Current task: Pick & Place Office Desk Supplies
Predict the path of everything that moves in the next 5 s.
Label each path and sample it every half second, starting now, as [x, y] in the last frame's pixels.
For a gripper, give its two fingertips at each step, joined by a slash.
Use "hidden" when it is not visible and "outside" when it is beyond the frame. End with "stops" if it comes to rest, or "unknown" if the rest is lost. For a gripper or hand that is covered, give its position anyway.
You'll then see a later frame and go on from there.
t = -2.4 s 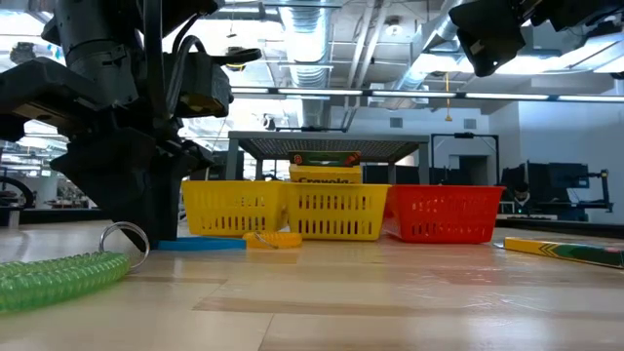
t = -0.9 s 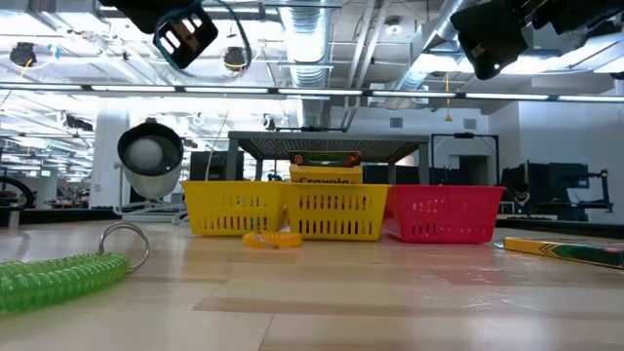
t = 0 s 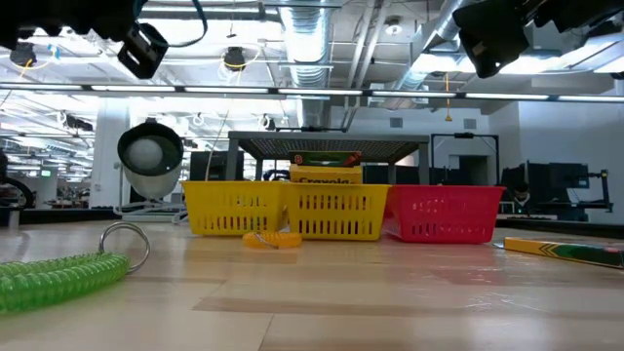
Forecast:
blue rubber band loop: [170, 16] [190, 75] [230, 120] [233, 164] [234, 202] [234, 208] stops
robot's left gripper: outside [182, 56]/[182, 56] [226, 103]/[226, 103] [238, 142]/[238, 141] [237, 179]/[237, 179] [239, 182]/[239, 180] [259, 126]/[256, 115] [240, 30]/[220, 6] [202, 135]/[164, 127] [149, 158]/[92, 148] [133, 209]/[69, 205]

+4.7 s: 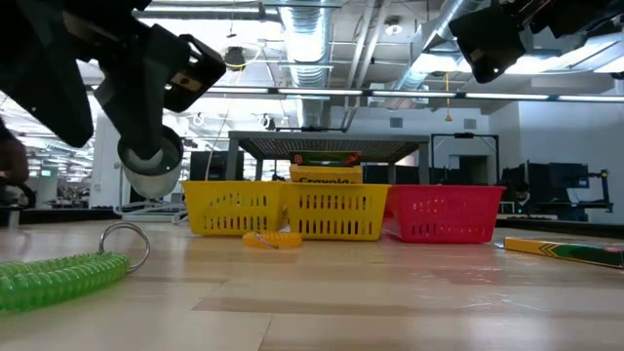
green coil keychain: [60, 276] [60, 276] [60, 276] [59, 277] [57, 278] [58, 277] [74, 266] [90, 251] [226, 98] [319, 58] [348, 58]
robot's left gripper: [148, 155]/[88, 144] [149, 206]/[89, 201] [148, 223]/[99, 221] [152, 226]/[109, 221] [133, 251]/[87, 247] [136, 247]/[94, 241] [128, 243]/[117, 241] [150, 222]/[149, 222] [233, 55]/[233, 55] [317, 7]/[317, 7] [349, 30]/[349, 30]
robot's right gripper: outside/[452, 29] outside/[452, 29] outside/[452, 29] outside/[452, 29] outside/[452, 29] outside/[452, 29] outside/[452, 29] outside/[453, 29] outside/[452, 28] outside/[386, 29] [357, 33]/[342, 71]

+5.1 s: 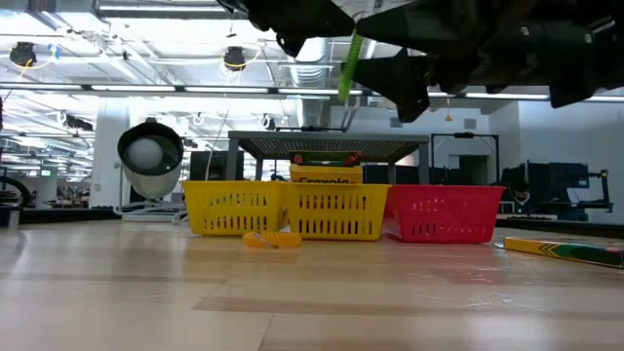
green coil keychain: [351, 60] [343, 47] [339, 41] [339, 41] [375, 47] [410, 52] [440, 95] [433, 147] [421, 173] [422, 189] [426, 200]
robot's left gripper: [351, 28]/[351, 28] [353, 24]/[353, 24] [355, 21]/[355, 20] [356, 20]/[355, 17] outside [297, 14]/outside [269, 27]/outside [251, 49]/[230, 18] [246, 60]/[225, 31] [248, 55]/[228, 25] [249, 55]/[228, 25]
robot's right gripper: [354, 33]/[340, 71] [340, 12]/[330, 49] [335, 29]/[333, 37] [335, 31]/[334, 35] [338, 23]/[337, 25] [401, 36]/[400, 37] [438, 94]/[438, 95] [430, 154]/[430, 154] [426, 189]/[426, 189] [424, 195]/[423, 196] [432, 188]/[427, 193]

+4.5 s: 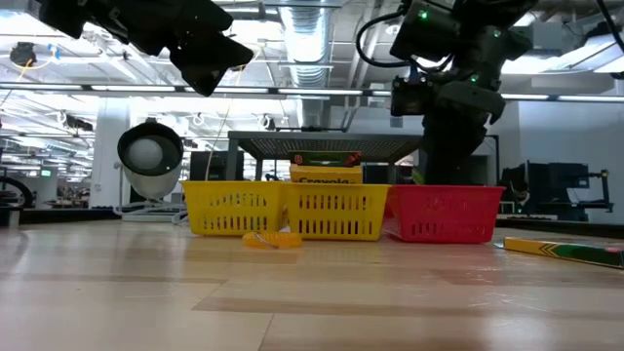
green coil keychain: [422, 189] [426, 200] [429, 212] stops
orange coil keychain: [272, 240] [272, 240] [272, 240] [272, 240] [272, 240] [272, 240] [273, 239] [270, 238] [266, 239] [271, 231] [291, 131]
robot's left gripper: [248, 55]/[228, 25] [249, 55]/[228, 25] [248, 57]/[227, 27] [239, 113]/[218, 93] [261, 183]/[239, 184] [261, 228]/[236, 234] [265, 234]/[248, 239] [263, 235]/[248, 240] [253, 240]/[240, 242] [253, 238]/[250, 238] [274, 166]/[272, 165]
robot's right gripper: [424, 195]/[423, 196] [432, 188]/[427, 193] [409, 69]/[401, 90] outside [433, 4]/[403, 45] outside/[407, 32] outside/[410, 30] stops

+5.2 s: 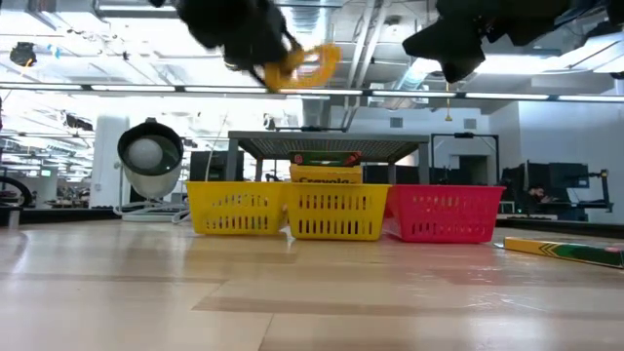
orange coil keychain: [301, 67] [308, 1] [314, 0] hidden hidden hidden hidden hidden [421, 64] [422, 119] [423, 176]
robot's left gripper: [283, 76]/[281, 75] outside outside outside outside outside outside outside outside [241, 30]/outside [238, 15]/outside
robot's right gripper: [437, 10]/[407, 47] outside/[383, 8] outside/[351, 11] outside outside outside outside outside [423, 60]/[422, 60] [424, 143]/[423, 143] [429, 194]/[429, 194]

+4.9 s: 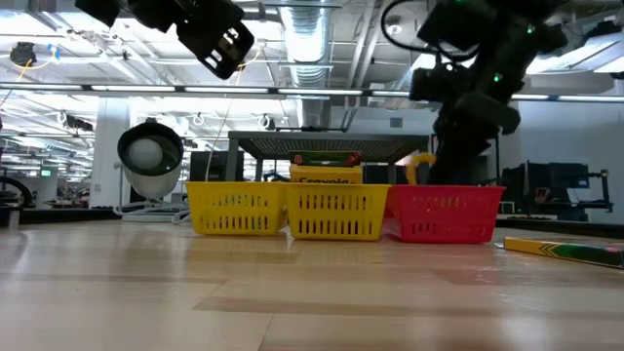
orange coil keychain: [422, 174] [426, 186] [429, 199] [432, 209] stops
robot's left gripper: [237, 17]/outside [239, 14]/outside [247, 23]/outside [261, 13]/outside outside outside outside stops
robot's right gripper: [429, 185]/[428, 184] [432, 202]/[430, 201] [432, 172]/[428, 171] [461, 57]/[444, 76] [620, 153]/[563, 167] outside outside outside outside outside outside

